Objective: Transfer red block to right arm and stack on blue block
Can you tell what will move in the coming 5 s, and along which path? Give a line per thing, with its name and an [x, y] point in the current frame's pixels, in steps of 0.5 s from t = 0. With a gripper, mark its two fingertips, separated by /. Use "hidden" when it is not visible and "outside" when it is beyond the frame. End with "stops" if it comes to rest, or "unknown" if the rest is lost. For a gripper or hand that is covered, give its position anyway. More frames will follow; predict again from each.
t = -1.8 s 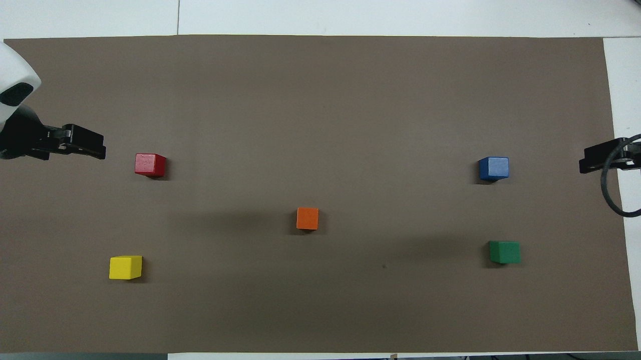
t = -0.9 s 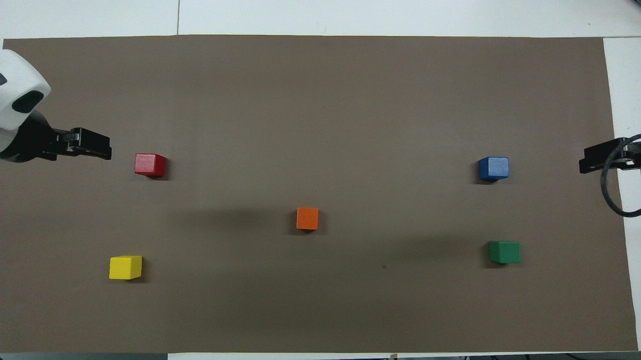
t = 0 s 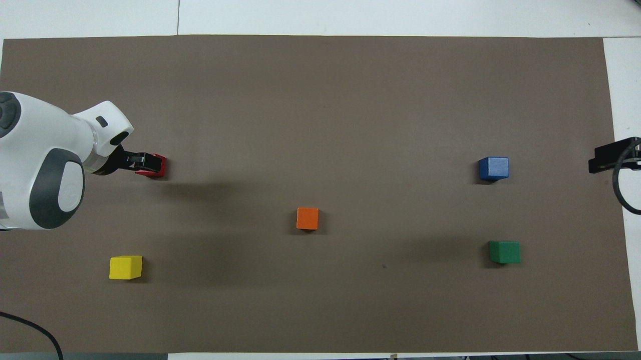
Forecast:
red block: [151, 165] [151, 165] [151, 165] [152, 162] [173, 157] [239, 164] [315, 163] [375, 174] [388, 183] [403, 188] [410, 183]
robot's left gripper: [154, 166]/[115, 164] [147, 165]/[110, 162] [168, 165]/[133, 166] [162, 168]/[142, 169] [177, 143]/[160, 160] [262, 158]/[246, 185] [338, 138]/[329, 173] [380, 146]/[379, 180] [402, 166]/[403, 199] [409, 163]/[412, 195] [420, 163]/[423, 194]
robot's right gripper: outside/[593, 167] outside/[590, 167] [640, 174]/[584, 169] [606, 163]/[562, 153] [544, 145]/[533, 134] [483, 147]/[503, 136] [438, 168]/[479, 160] [406, 179]/[446, 173] [398, 183]/[436, 176] [397, 182]/[434, 175] [391, 185]/[419, 179]

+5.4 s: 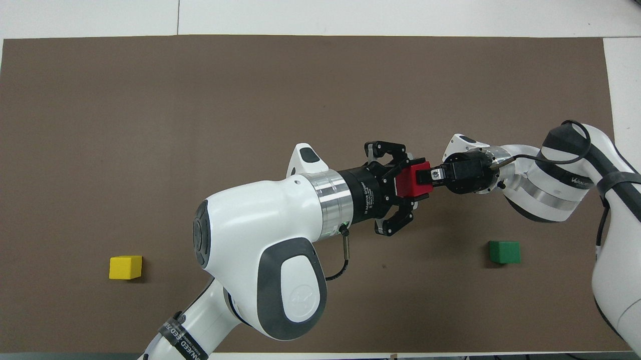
red block: [414, 180] [410, 175] [437, 145] [485, 115] [532, 122] [530, 128] [506, 143] [501, 155] [503, 157] [502, 160] [500, 162]
robot's left gripper: [422, 160]/[425, 191] [410, 151]/[416, 201] [284, 151]/[288, 206] [192, 127]/[187, 171] [141, 145]/[110, 170] [104, 154]/[55, 164] [94, 150]/[41, 160] [106, 170]/[49, 177] [109, 171]/[51, 177] [117, 158]/[63, 166] [117, 158]/[63, 166]
robot's right gripper: [393, 182]/[416, 177] [393, 181]/[415, 174] [403, 147]/[418, 134] [482, 124]/[480, 107] [542, 127]/[521, 118] [541, 128]/[515, 126] [515, 142]/[491, 141] [511, 154]/[488, 153] [513, 156]/[489, 155] [512, 161]/[489, 157] [511, 164]/[488, 159]

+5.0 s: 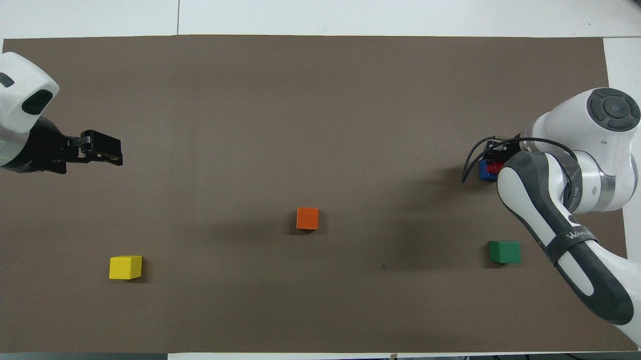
robot's right gripper: [511, 164]/[488, 160] [510, 166]/[489, 162] [510, 167]/[489, 162] [514, 166]/[492, 163] [513, 165]/[491, 164] [512, 163]/[490, 162] [511, 163]/[489, 163] [514, 165]/[487, 164] [526, 157]/[487, 156] [589, 136]/[540, 131] [633, 159]/[578, 153]

